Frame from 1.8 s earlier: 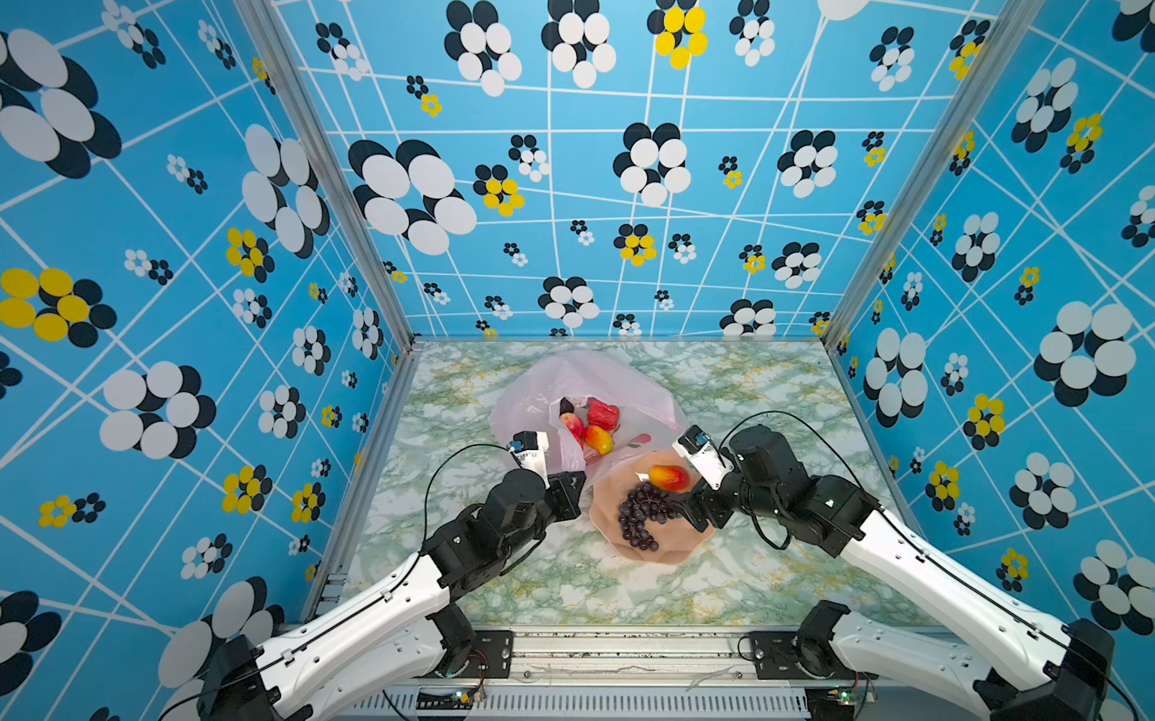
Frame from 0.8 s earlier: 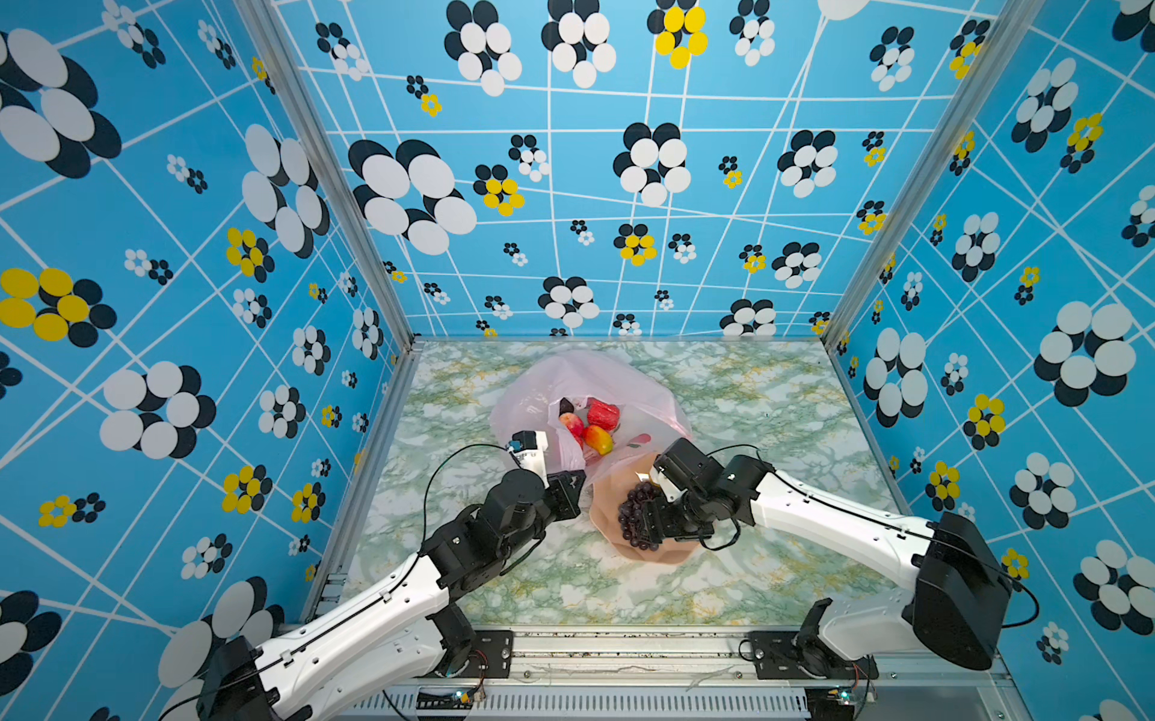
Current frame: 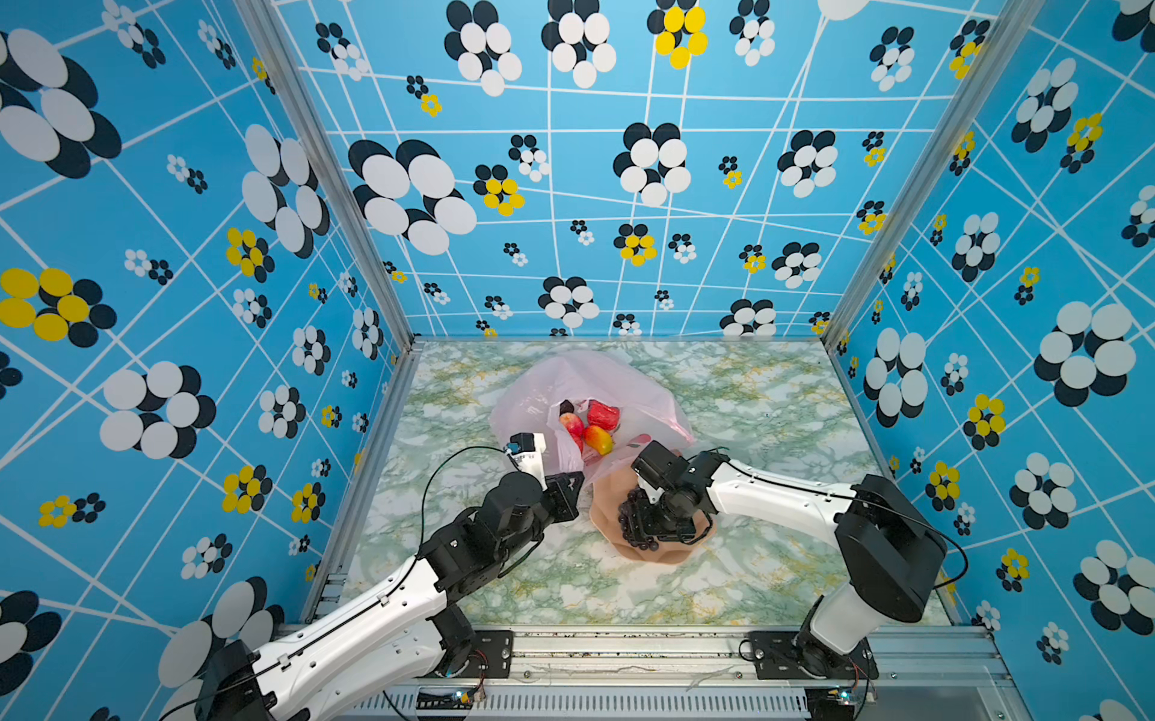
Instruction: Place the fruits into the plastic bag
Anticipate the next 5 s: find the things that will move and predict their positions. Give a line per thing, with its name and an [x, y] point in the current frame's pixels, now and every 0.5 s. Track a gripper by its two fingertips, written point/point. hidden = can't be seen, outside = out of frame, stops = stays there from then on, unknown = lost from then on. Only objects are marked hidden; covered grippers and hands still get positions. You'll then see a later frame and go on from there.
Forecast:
dark purple grape bunch: [643, 519] [642, 512] [641, 503] [640, 512] [640, 522] [643, 525] [644, 517] [642, 505] [634, 496] [631, 486] [624, 456]
robot's right gripper: [629, 540]/[661, 539] [631, 537]/[648, 535] [629, 515]/[638, 515] [623, 518]/[643, 523] [622, 520]/[651, 524] [619, 544]/[649, 536] [630, 539]/[642, 536] [623, 521]/[630, 522] [625, 496]/[630, 499] [627, 482]/[631, 485] [623, 447]/[626, 451]

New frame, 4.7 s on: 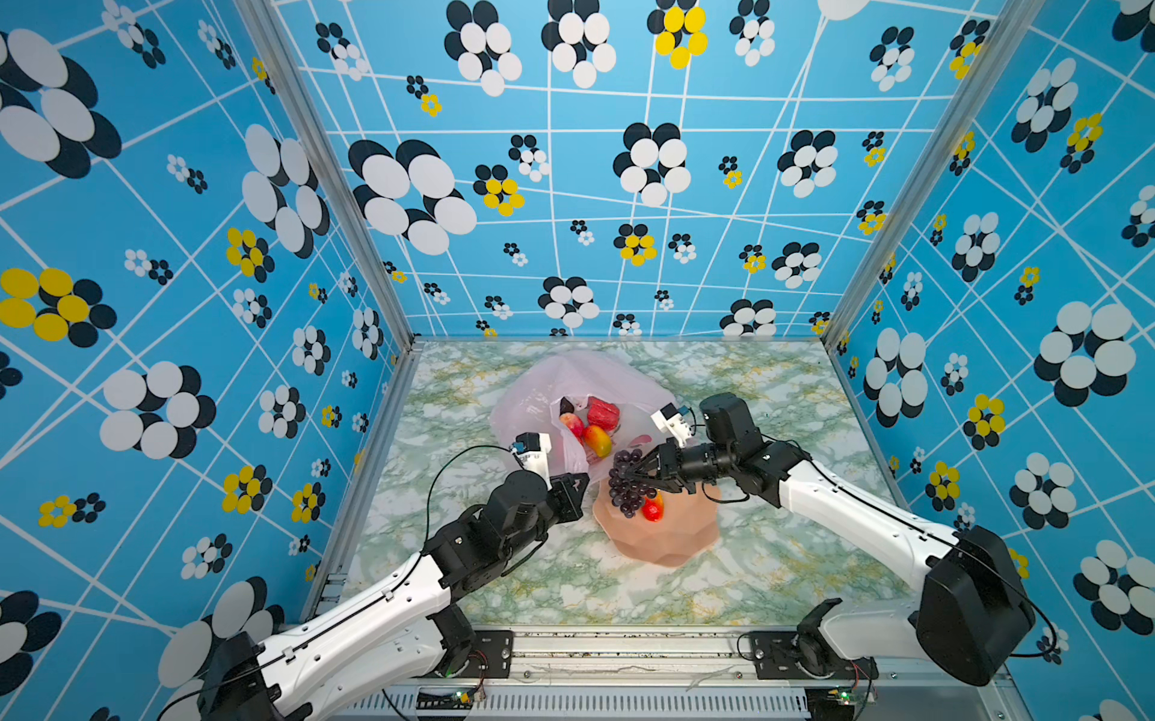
dark purple grape bunch: [630, 481] [621, 440] [603, 433] [603, 400] [577, 407] [577, 419] stops
robot's left gripper: [588, 475]/[588, 475] [588, 475]/[588, 475] [592, 467]/[592, 467] [601, 465]/[601, 465] [603, 461]/[603, 461] [588, 468]/[588, 468] [579, 468]/[579, 468] [577, 473]/[577, 473] [572, 475]/[572, 475] stops
robot's right gripper: [627, 474]/[631, 477] [615, 432]/[619, 435] [594, 421]/[598, 425] [590, 389]/[598, 398] [573, 391]/[596, 413] [619, 410]/[647, 421] [666, 477]/[699, 477] [653, 518]/[690, 508] [643, 516]/[675, 506] [638, 518]/[666, 509] [638, 510]/[657, 505]

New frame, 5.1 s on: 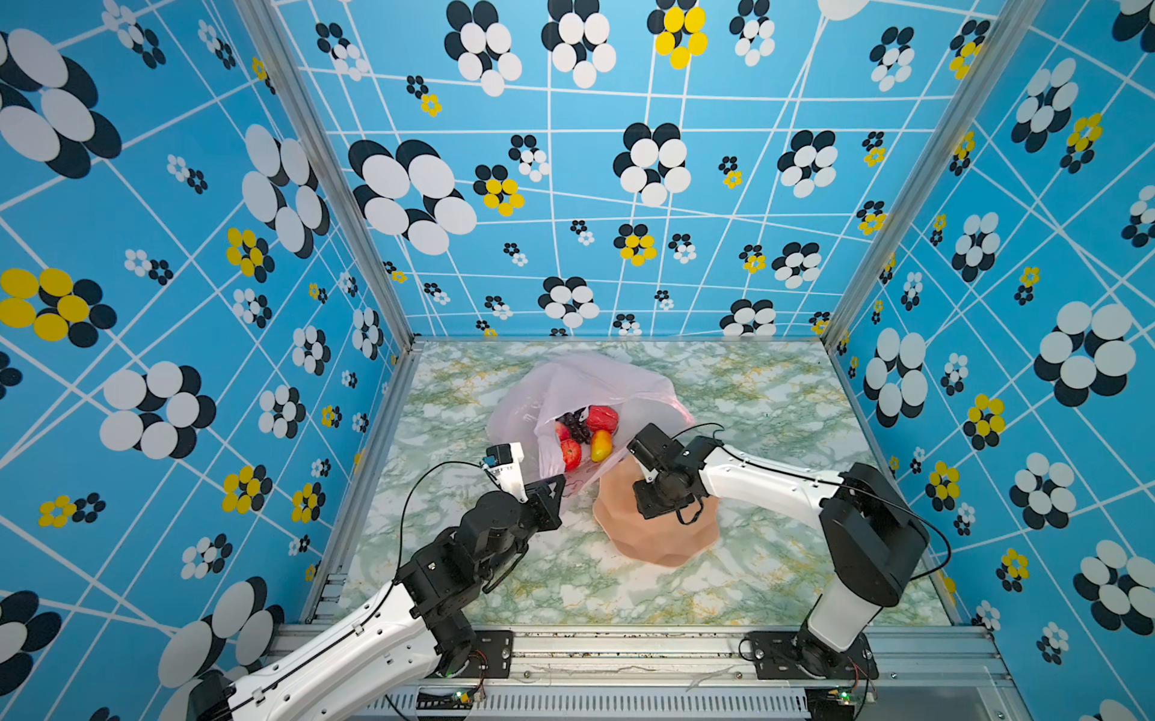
red-orange mango: hidden [630, 467] [581, 438] [587, 418] [588, 431] [588, 431] [588, 431] [588, 431] [588, 431] [588, 431] [578, 408]
pink plastic bag: [588, 416] [581, 416] [579, 418] [579, 418] [581, 418] [583, 418] [583, 418] [583, 418] [582, 418] [578, 415] [572, 397]
robot's left gripper: [564, 477]/[564, 477] [570, 477]/[570, 477] [571, 477]/[571, 477] [572, 475]/[572, 475] [573, 476]/[573, 476] [574, 475]/[574, 475] [574, 475]/[574, 475] [576, 474]/[576, 474] [577, 475]/[577, 475] [572, 472]/[572, 472] [521, 382]/[521, 382]
robot's right gripper: [640, 509]/[658, 503] [622, 480]/[640, 477] [575, 454]/[592, 453] [572, 409]/[601, 411] [577, 421]/[614, 424] [582, 408]/[620, 401] [660, 397]/[704, 387] [679, 447]/[718, 436] [662, 451]/[690, 435] [662, 415]/[663, 415] [638, 348]/[638, 348]

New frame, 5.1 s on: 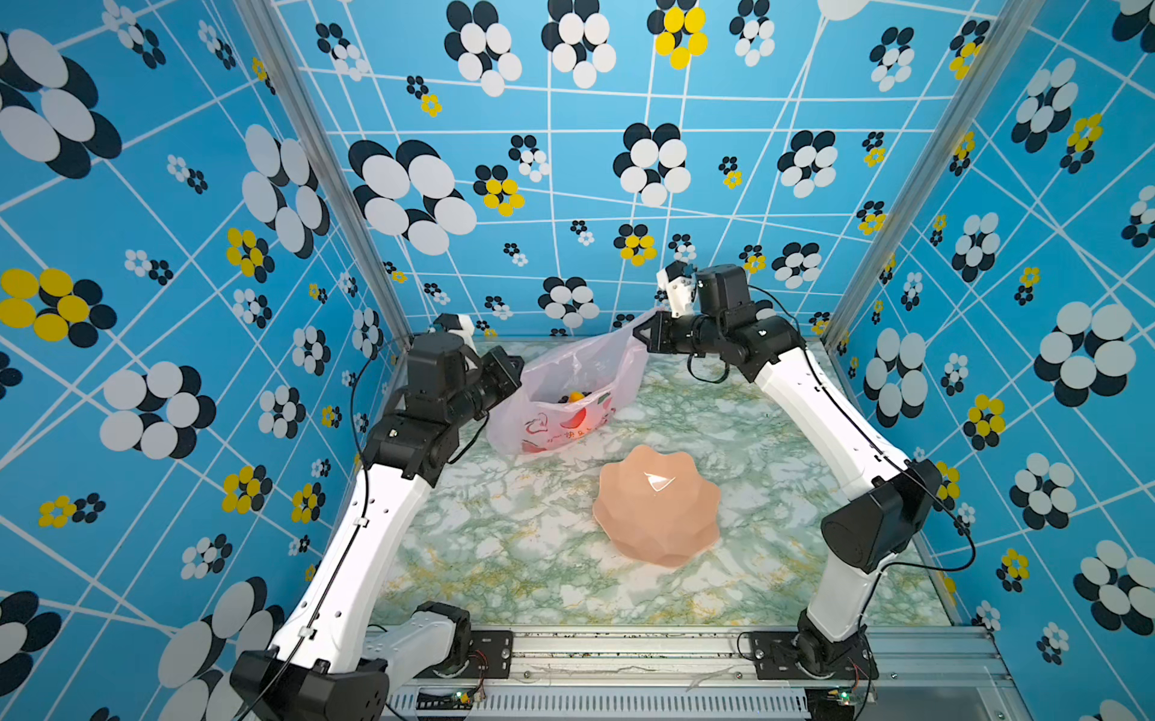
pink plastic bag: [570, 393] [592, 387] [601, 376] [604, 372] [610, 374] [615, 376] [620, 375] stops
robot's left gripper: [523, 360]/[523, 360] [534, 306]/[534, 306] [532, 337]/[532, 337] [534, 334]/[534, 334] [534, 339]/[534, 339] [536, 335]/[536, 335] [531, 323]/[552, 307] [509, 328]/[543, 307] [455, 343]/[492, 321] [429, 393]/[472, 377] [415, 453]/[458, 431]
robot's right gripper: [634, 331]/[635, 331] [638, 293]/[639, 293] [638, 274]/[639, 274] [652, 278]/[653, 278] [664, 332]/[664, 332] [682, 314]/[682, 314] [688, 287]/[708, 298] [713, 301]/[751, 316] [761, 318]/[808, 328] [766, 364]/[815, 370] [771, 401]/[823, 407]

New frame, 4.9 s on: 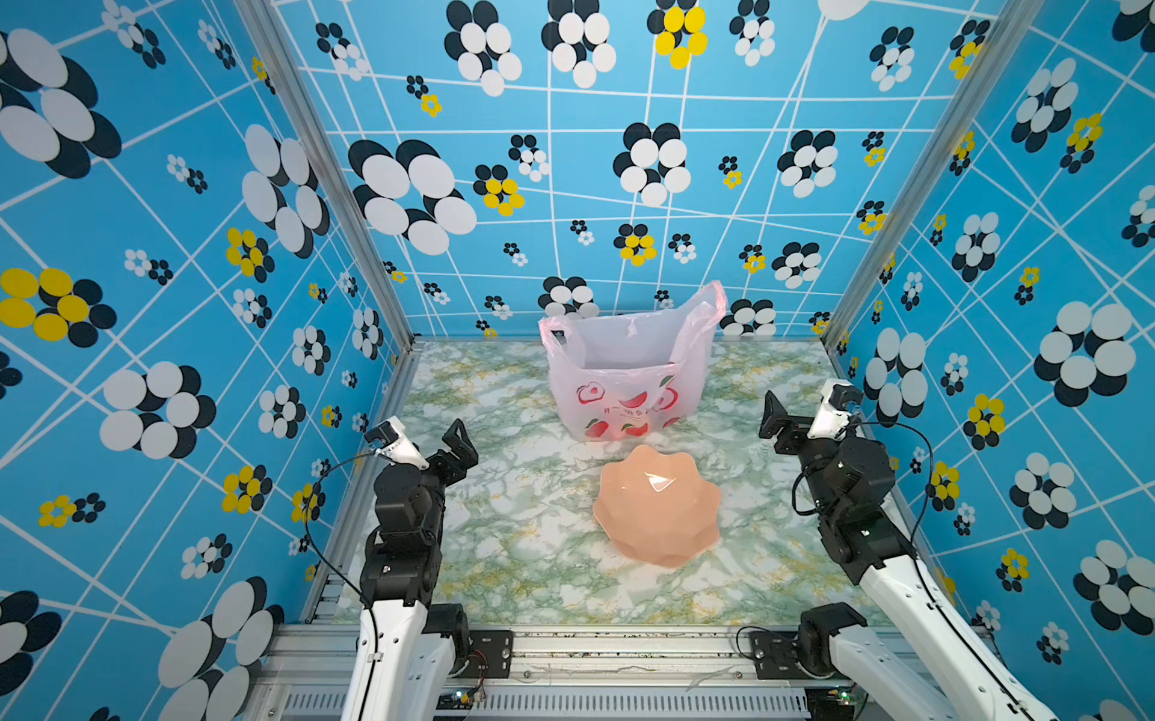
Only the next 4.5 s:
robot's left gripper: [416, 443]/[460, 422] [408, 464]/[451, 440] [405, 469]/[449, 444] [405, 468]/[450, 444] [419, 456]/[463, 440] [433, 441]/[476, 431] [442, 434]/[485, 428] [460, 430]/[502, 431] stops
robot's right gripper: [770, 393]/[822, 398] [767, 427]/[816, 435] [765, 432]/[811, 441] [761, 435]/[806, 443] stops

